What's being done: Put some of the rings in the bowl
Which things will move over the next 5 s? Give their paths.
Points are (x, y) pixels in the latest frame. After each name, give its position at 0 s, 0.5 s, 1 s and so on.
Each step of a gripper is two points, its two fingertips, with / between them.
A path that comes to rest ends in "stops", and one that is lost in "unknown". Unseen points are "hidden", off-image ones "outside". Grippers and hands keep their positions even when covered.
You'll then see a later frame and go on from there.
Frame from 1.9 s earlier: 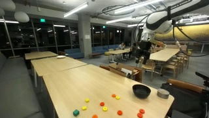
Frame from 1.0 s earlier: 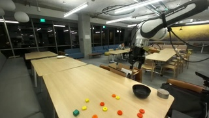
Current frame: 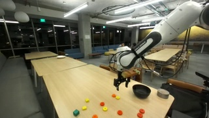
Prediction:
gripper: (126, 87)/(118, 90) (122, 91)/(114, 94) (120, 95)/(112, 98) (120, 95)/(112, 98) (120, 97)/(112, 99) (121, 98)/(113, 99) (123, 97)/(114, 99) (123, 98)/(115, 99) (123, 97)/(114, 99) (122, 98)/(115, 99) (121, 98)/(117, 98)

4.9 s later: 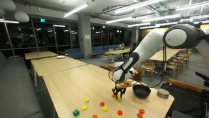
yellow ring: (119, 98) (119, 97) (123, 90) (132, 88) (140, 87) (144, 91) (144, 94) stops
gripper: (121, 98)/(117, 98) (121, 97)/(117, 98) (125, 90)/(121, 91) (135, 88)/(131, 88) (143, 88)/(138, 88) (146, 88)/(140, 88) (139, 85)/(130, 85) (123, 84)/(115, 85) (116, 88)/(108, 89) (116, 91)/(108, 93) (117, 93)/(109, 95)

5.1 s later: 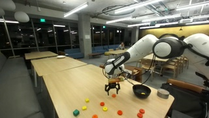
gripper: (117, 94)/(109, 95) (118, 96)/(110, 97) (117, 96)/(109, 97) (117, 96)/(109, 97) (119, 94)/(110, 95) (119, 95)/(110, 96) (119, 95)/(111, 96) (119, 95)/(111, 96) (119, 95)/(111, 96) (118, 96)/(113, 97) (118, 96)/(114, 97)

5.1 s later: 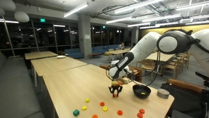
orange ring: (116, 95) (120, 92) (128, 92) (134, 90) (138, 88) hidden hidden hidden hidden hidden hidden
gripper: (118, 96)/(114, 97) (121, 92)/(118, 92) (130, 93)/(126, 93) (136, 91)/(132, 91) (141, 90)/(136, 89) (143, 91)/(135, 90) (138, 99)/(127, 97) (135, 110)/(124, 105) (138, 115)/(127, 109) (141, 117)/(130, 111) outside/(132, 112)

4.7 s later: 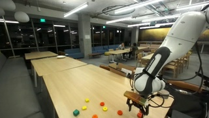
red ring: (140, 115) (140, 115) (140, 115) (140, 115) (140, 115) (140, 115) (140, 115) (140, 115) (138, 114) (137, 113) (137, 109)
gripper: outside/(130, 111) outside/(133, 113) (147, 117)/(135, 111) (146, 116)/(134, 110) (145, 117)/(134, 111) outside/(133, 112) (144, 117)/(133, 111) (144, 117)/(133, 111) (143, 117)/(133, 111) (139, 115)/(134, 112) (140, 112)/(135, 109)

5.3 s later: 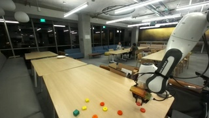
red ring: (138, 104) (141, 94) (144, 89) (145, 90) (144, 93) hidden hidden hidden hidden hidden hidden
gripper: (141, 105)/(136, 103) (144, 95)/(139, 93) (147, 90)/(142, 88) (148, 91)/(143, 89) (145, 91)/(138, 88) (137, 95)/(128, 91) (135, 106)/(124, 102) (141, 112)/(129, 107) (142, 115)/(131, 109) (146, 116)/(135, 110) (147, 112)/(136, 106)

